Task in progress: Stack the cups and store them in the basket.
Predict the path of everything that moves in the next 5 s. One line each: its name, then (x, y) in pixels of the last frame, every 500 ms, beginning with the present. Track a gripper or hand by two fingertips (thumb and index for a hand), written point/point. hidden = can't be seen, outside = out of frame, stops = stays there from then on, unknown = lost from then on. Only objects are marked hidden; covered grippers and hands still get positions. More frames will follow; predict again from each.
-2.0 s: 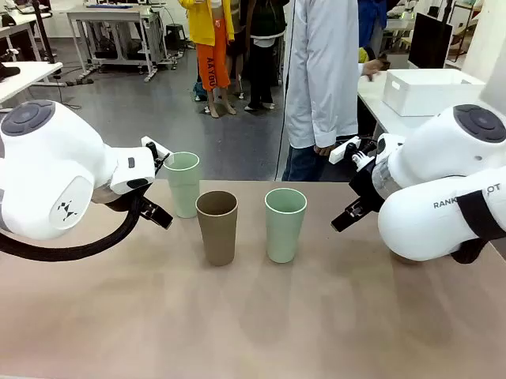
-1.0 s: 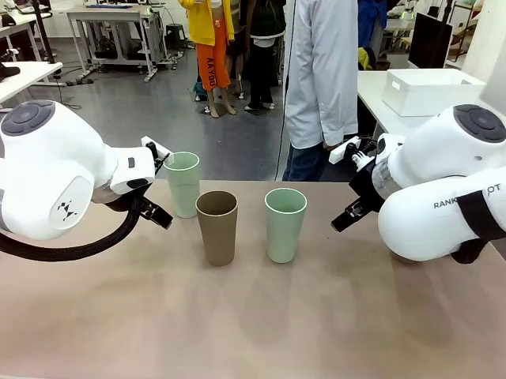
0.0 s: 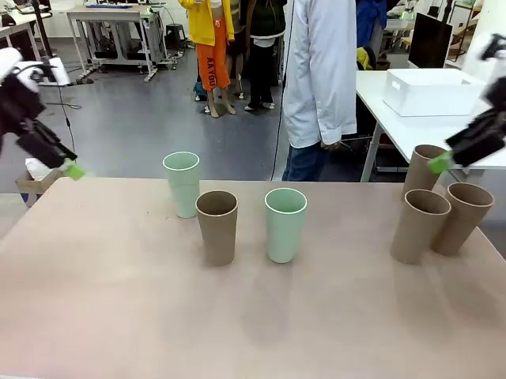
hand on the left: (324, 148)/(330, 150) (324, 148)/(330, 150) (324, 148)/(330, 150) (324, 148)/(330, 150) (324, 148)/(330, 150) (309, 144)/(306, 147) (279, 150)/(274, 153) (242, 164)/(236, 168) (211, 172)/(205, 175) (204, 173)/(198, 175) (197, 173)/(192, 176)
hand on the right: outside outside outside outside outside outside outside (313, 145)/(316, 148) (303, 155)/(307, 157) (303, 160)/(306, 162) (302, 164)/(306, 166)
robot's left gripper: (84, 176)/(78, 159) (49, 191)/(56, 170) (24, 197)/(37, 173) (17, 198)/(32, 172) stops
robot's right gripper: (444, 148)/(426, 167) outside outside outside stops

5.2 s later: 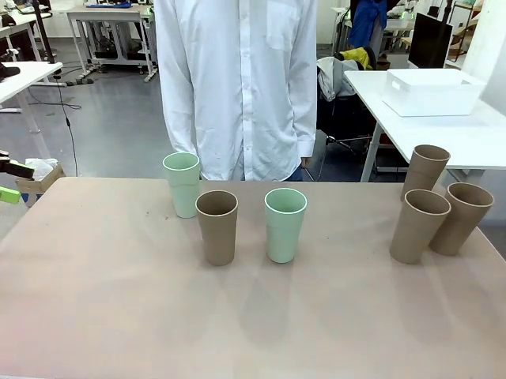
hand on the left: (195, 174)/(190, 176) (195, 172)/(190, 175) (202, 173)/(197, 176) (208, 175)/(204, 177) stops
hand on the right: (302, 166)/(305, 168) (292, 172)/(297, 174) (290, 175)/(295, 178) stops
robot's left gripper: (19, 198)/(33, 173) (18, 198)/(33, 173) (36, 180)/(50, 159) (82, 162)/(97, 148) (107, 170)/(120, 155) (124, 180)/(136, 165) (125, 180)/(136, 165) (143, 189)/(154, 174) (151, 195)/(163, 180) (159, 198)/(171, 182) (166, 194)/(175, 177)
robot's right gripper: outside outside outside outside outside (497, 190)/outside (499, 190)/outside (482, 204)/(497, 224) (473, 206)/(489, 227) (469, 206)/(483, 225) (464, 206)/(477, 225)

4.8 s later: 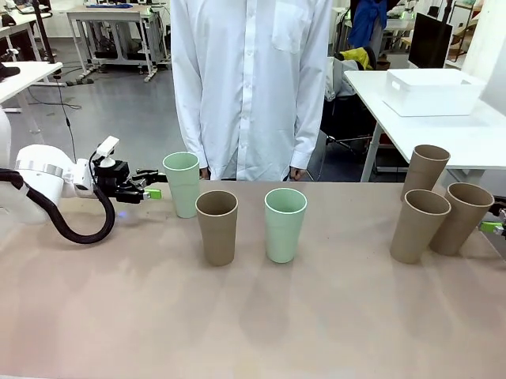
robot's left gripper: (162, 196)/(173, 179) (171, 197)/(179, 180) (174, 198)/(182, 181) (179, 199)/(186, 182) (184, 200)/(191, 183) (190, 201)/(196, 184) (194, 201)/(201, 184) stops
robot's right gripper: (466, 206)/(479, 225) (463, 207)/(475, 226) (457, 209)/(470, 228) (448, 214)/(462, 233) (437, 219)/(452, 237) (436, 217)/(451, 235) (437, 216)/(452, 234) (436, 216)/(452, 234) (432, 219)/(442, 232) (432, 218)/(445, 234) (432, 218)/(445, 234)

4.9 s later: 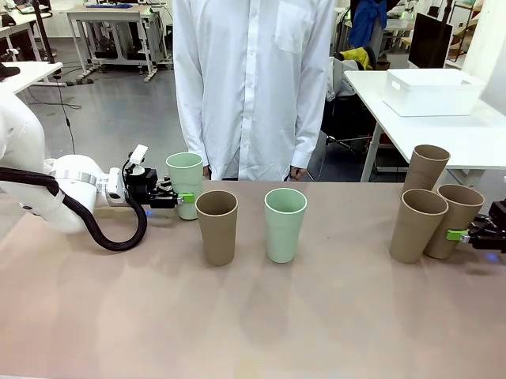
green cup: (186, 186) (168, 163) (149, 141) (131, 131) (120, 136) (111, 144) (100, 158) (93, 173) (89, 191) stops
brown cup: (452, 221) (470, 193) (488, 165) (491, 150) (482, 155) (472, 156) (448, 161) (420, 176) (405, 194) (412, 200) (417, 204)
robot's left gripper: (195, 200)/(201, 185) (191, 193)/(196, 178) (171, 160)/(177, 146) (138, 143)/(148, 128) (132, 154)/(141, 138) (133, 157)/(142, 141) (110, 179)/(122, 156) (101, 194)/(115, 167) (102, 216)/(119, 187) (103, 220)/(119, 190) (104, 221)/(120, 191)
robot's right gripper: (432, 218)/(445, 234) (440, 207)/(453, 223) (473, 162)/(483, 179) (486, 145)/(492, 160) (467, 154)/(473, 168) (464, 155)/(471, 168) (428, 155)/(436, 170) (393, 168)/(401, 184) (385, 190)/(394, 209) (395, 198)/(408, 219) (395, 200)/(407, 220)

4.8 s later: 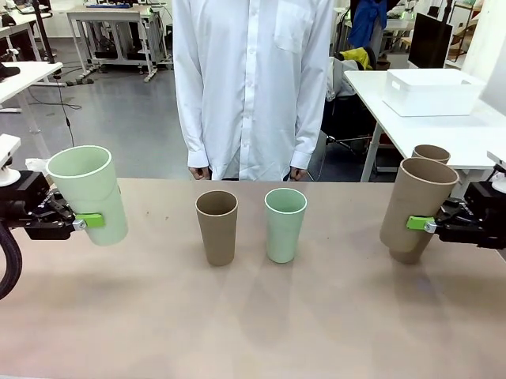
brown cup: (217, 227) (217, 227) (217, 227) (217, 227) (217, 227) (206, 166) (139, 108) (63, 99) (81, 171) stops
brown cup: (417, 225) (417, 225) (417, 225) (417, 225) (417, 223) (406, 127) (419, 88) (444, 131) (427, 182) stops
hand on the left: (209, 178)/(202, 178) (209, 178)/(202, 178) (215, 168)/(206, 168) (225, 163)/(214, 168) (228, 183)/(221, 203) (213, 127)/(200, 150) (155, 72)/(109, 76) (94, 71)/(14, 52) (111, 147)/(36, 145) (222, 103)/(195, 81) (274, 205)/(296, 225)
hand on the right: (290, 178)/(296, 180) (291, 178)/(296, 180) (312, 170)/(321, 172) (364, 169)/(387, 177) (398, 190)/(430, 205) (385, 109)/(428, 108) (392, 64)/(456, 56) (414, 92)/(492, 89) (398, 149)/(476, 159) (374, 66)/(418, 92) (401, 144)/(443, 155)

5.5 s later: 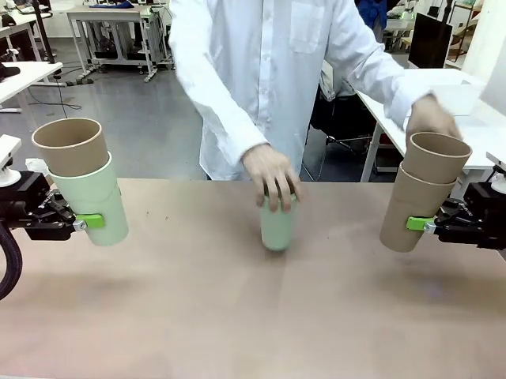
green cup: (278, 213) (219, 11) (38, 41) (60, 106) (70, 145) stops
brown cup: hidden (458, 21) (467, 81) (446, 135) (439, 160) stops
hand on the left: (267, 195)/(288, 211) outside (85, 22)/(20, 0) (93, 67)/(10, 51) (137, 112)/(82, 112) (187, 131)/(177, 138) (195, 156)/(187, 160) (201, 175)/(194, 177) (199, 174)/(194, 176) stops
hand on the right: (409, 150)/(445, 158) outside (436, 52)/(504, 33) (417, 98)/(490, 100) (382, 128)/(431, 134) (334, 153)/(342, 157) (316, 165)/(323, 167) (301, 174)/(307, 175) (296, 174)/(301, 176) (291, 174)/(296, 176) (288, 174)/(293, 176)

